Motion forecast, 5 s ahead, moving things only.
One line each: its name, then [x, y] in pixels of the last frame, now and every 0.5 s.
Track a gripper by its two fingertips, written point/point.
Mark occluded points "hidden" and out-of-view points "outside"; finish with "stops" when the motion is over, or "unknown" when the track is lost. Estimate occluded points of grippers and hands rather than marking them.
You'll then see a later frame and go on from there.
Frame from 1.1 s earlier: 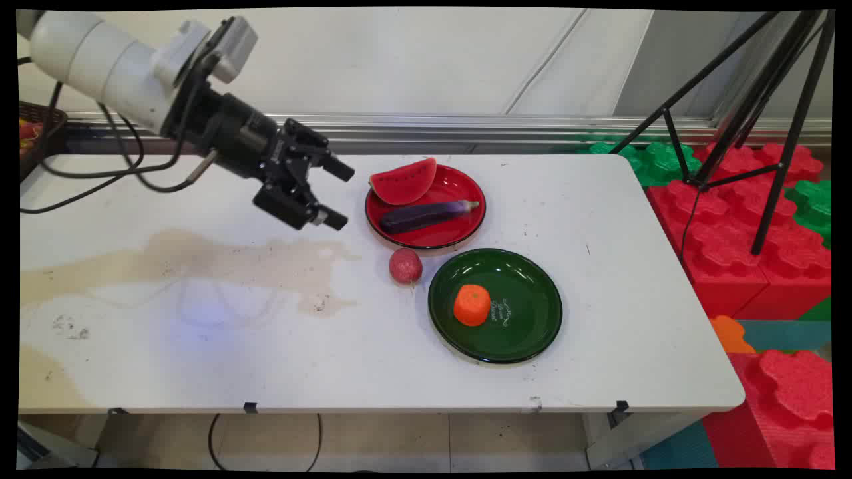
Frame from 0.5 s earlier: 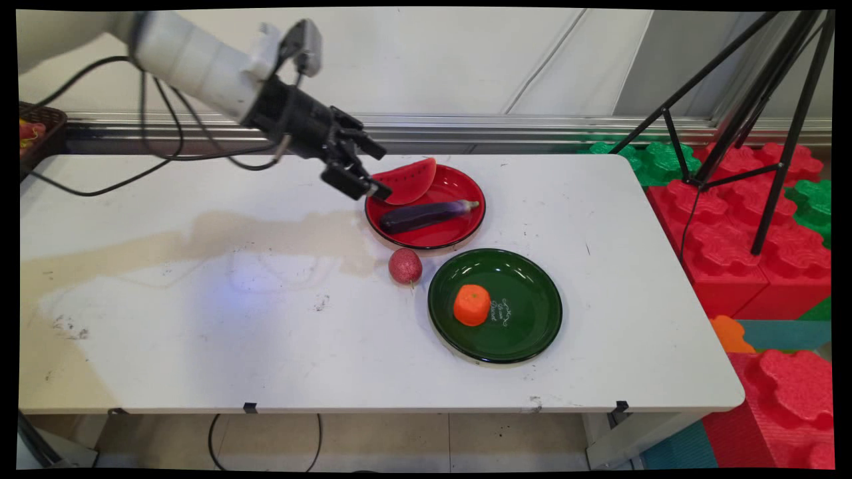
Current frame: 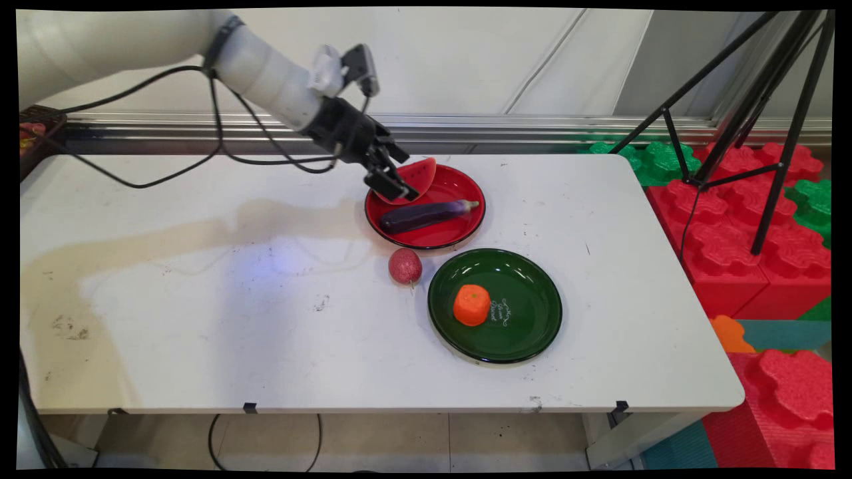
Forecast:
purple eggplant: [426, 214] [426, 214] [426, 214] [427, 215] [427, 215] [428, 215] [429, 208] [427, 195] [418, 181] [394, 176] [368, 203]
robot gripper: [415, 197]/[406, 158] [417, 210]/[414, 173] [420, 221]/[421, 186] [422, 221]/[422, 192] [424, 222]/[423, 198] [426, 221]/[424, 203] [427, 215]/[426, 198] [424, 200]/[427, 186] [413, 184]/[417, 171] [391, 181]/[398, 168] [366, 209]/[373, 195]

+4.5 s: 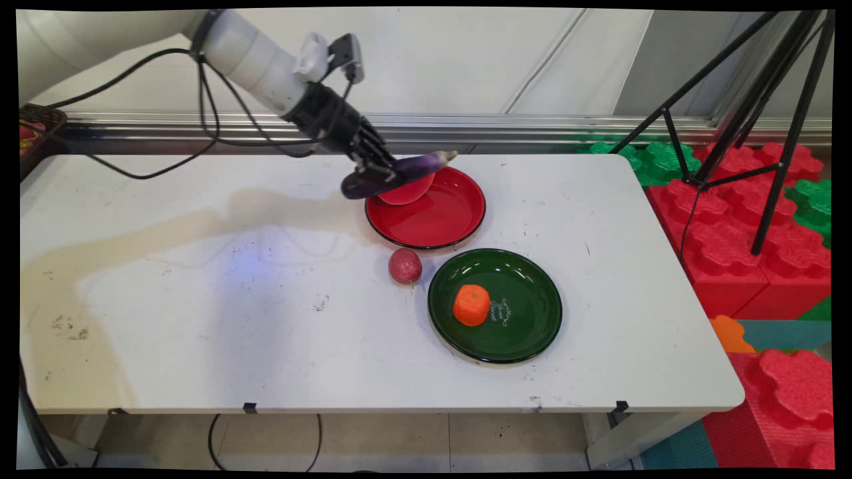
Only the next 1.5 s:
purple eggplant: [395, 174] [369, 201] [343, 228] [322, 250]
robot gripper: [393, 180]/[399, 166] [368, 207]/[374, 193] [343, 235]/[349, 221] [324, 257]/[329, 242]

